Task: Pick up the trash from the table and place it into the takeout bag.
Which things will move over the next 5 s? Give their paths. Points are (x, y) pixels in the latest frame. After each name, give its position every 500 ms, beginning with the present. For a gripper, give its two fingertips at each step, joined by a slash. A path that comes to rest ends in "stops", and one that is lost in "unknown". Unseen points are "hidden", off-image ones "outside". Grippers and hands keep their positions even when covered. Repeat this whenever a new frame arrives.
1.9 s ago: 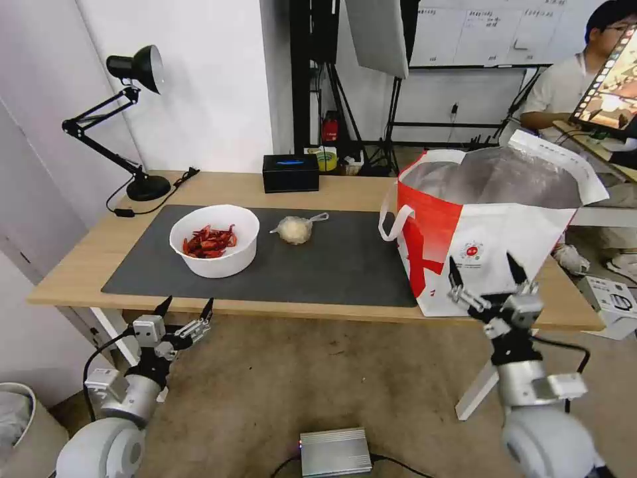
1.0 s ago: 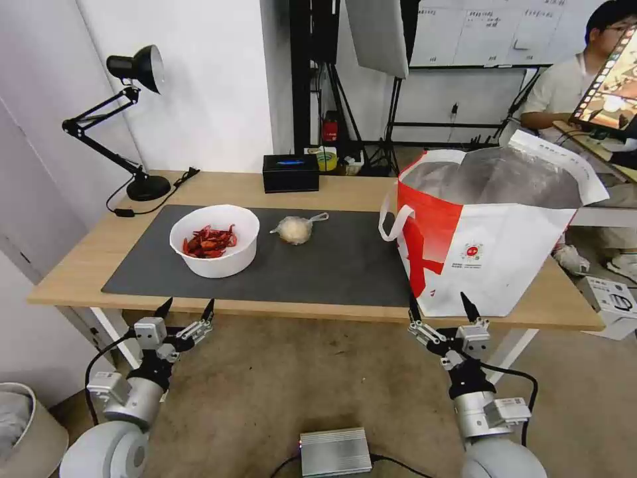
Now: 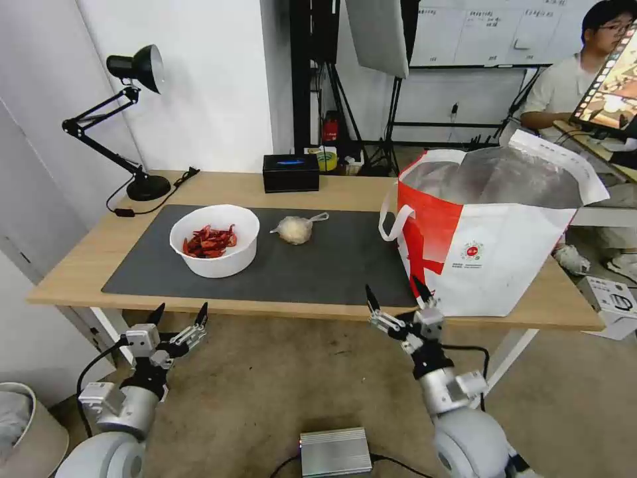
robot's left gripper: (162, 307)/(207, 305) (155, 313)/(200, 309) (154, 322)/(200, 317) (154, 321)/(200, 315) (151, 321)/(198, 315) (151, 321)/(198, 315) (150, 321)/(197, 315) (158, 324)/(204, 318) stops
robot's right gripper: (412, 278)/(367, 288) (369, 253)/(329, 268) (358, 220)/(321, 234) (344, 194)/(308, 207) (331, 191)/(297, 202) (317, 188)/(284, 198) (300, 193)/(267, 202) (310, 209)/(278, 215) (311, 225)/(282, 231) (302, 230)/(289, 233) (300, 229)/(297, 229)

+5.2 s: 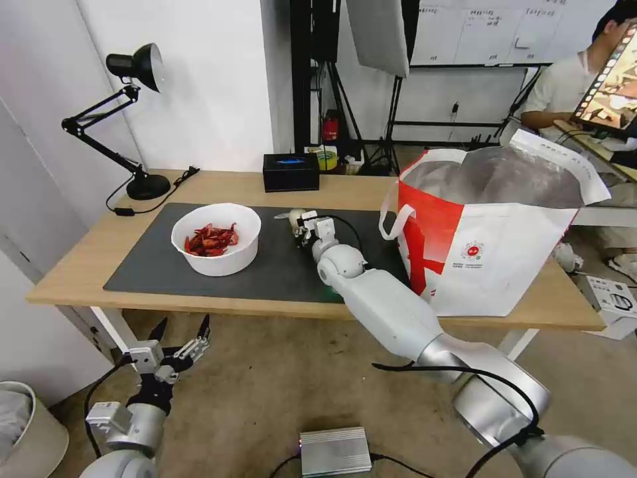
bun in clear plastic bag: (300, 221) (306, 221) (321, 231) (351, 244) (381, 263) (423, 262) (474, 234) (526, 168) (564, 113) (564, 116) (545, 141)
robot's left gripper: (165, 321)/(208, 316) (167, 320)/(211, 316) (170, 324)/(213, 320) (175, 326)/(218, 323) (177, 326)/(220, 323) (180, 327)/(222, 325) (182, 329)/(225, 327) (180, 326)/(223, 324) (182, 325)/(226, 323) (187, 324)/(231, 323) (191, 323)/(235, 321)
robot's right gripper: (301, 224)/(298, 225) (307, 223)/(305, 224) (320, 226)/(318, 227) (347, 250)/(345, 251) (381, 266)/(379, 268) (404, 275)/(402, 276) (467, 222)/(464, 223) (512, 162)/(509, 162) (545, 113)/(542, 112) (549, 127)/(544, 126) (543, 151)/(530, 147)

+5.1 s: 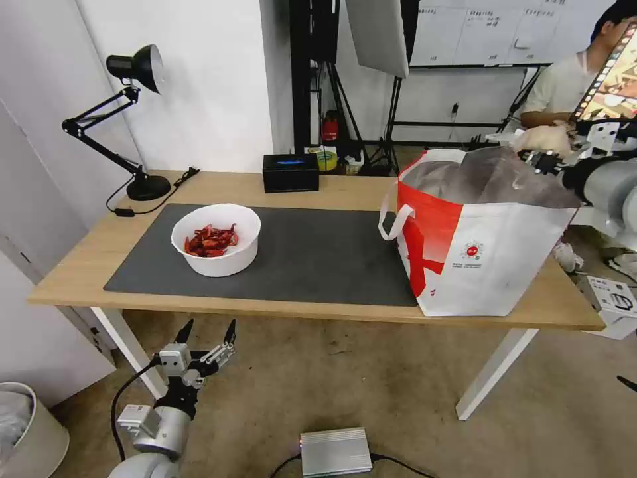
bun in clear plastic bag: (541, 146) (515, 166) hidden hidden hidden hidden hidden hidden hidden hidden hidden
robot's left gripper: (191, 323)/(235, 322) (193, 322)/(237, 322) (195, 322)/(238, 322) (189, 319)/(231, 319) (185, 315)/(228, 315) (180, 316)/(223, 314) (188, 317)/(229, 315) (190, 320)/(232, 318) (193, 317)/(234, 316) (190, 316)/(231, 314) (172, 280)/(215, 281)
robot's right gripper: (536, 157)/(522, 153) (520, 175)/(493, 168) (528, 179)/(483, 165) (504, 143)/(462, 135) (482, 139)/(434, 146) (469, 199)/(417, 212) (494, 257)/(441, 259) (479, 309)/(427, 307) (461, 316)/(409, 320) stops

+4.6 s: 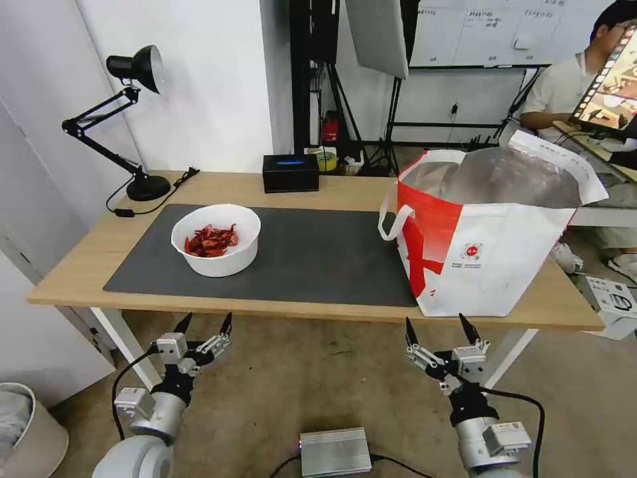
white bowl of crayfish shells: (217, 239) (217, 239) (217, 239) (217, 239) (217, 239) (217, 239) (217, 239) (221, 238) (232, 235) (239, 238) (251, 244)
robot's left gripper: (189, 314)/(231, 313) (171, 271)/(215, 273) (156, 230)/(200, 236) (160, 202)/(201, 209) (149, 203)/(188, 209) (172, 215)/(208, 215) (170, 227)/(205, 224) (185, 228)/(212, 225) (198, 227)/(205, 226) (207, 223)/(208, 223) (211, 228)/(211, 228)

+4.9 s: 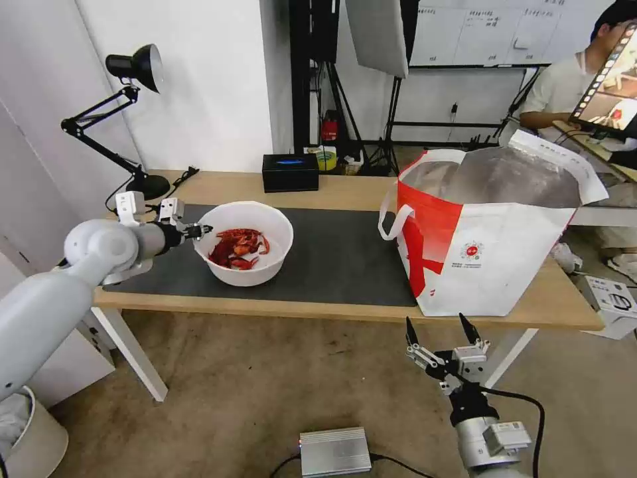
white bowl of crayfish shells: (244, 243) (282, 247) (320, 251) (358, 255) (409, 250) (481, 233) (551, 202) (582, 176) (584, 147) (549, 139) (517, 147)
robot's left gripper: (211, 227)/(211, 227) (245, 225)/(245, 225) (292, 226)/(292, 226) (320, 213)/(320, 213) (361, 207)/(361, 207) (421, 195)/(421, 195) (491, 158)/(491, 158) (519, 136)/(519, 136) (524, 122)/(524, 122) (484, 117)/(484, 117) (445, 130)/(445, 130)

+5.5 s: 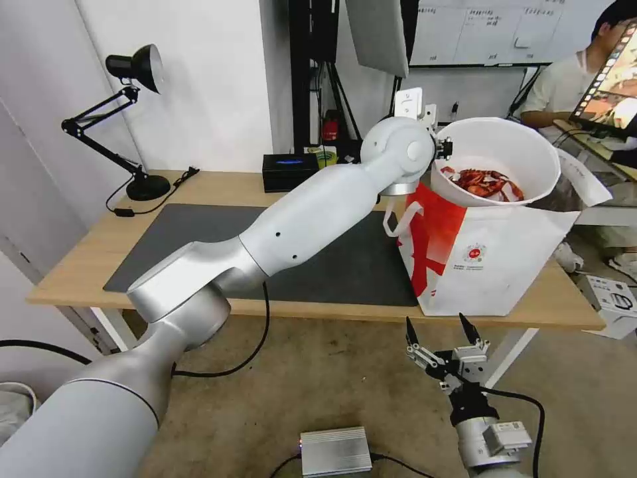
robot's left gripper: (439, 150)/(439, 150) (437, 154)/(438, 154) (430, 151)/(456, 150) (422, 142)/(473, 139) (379, 111)/(424, 120) (311, 134)/(346, 157) (244, 181)/(280, 199) (182, 212)/(226, 224) (142, 257)/(191, 259) (142, 282)/(194, 284) (146, 299)/(198, 301)

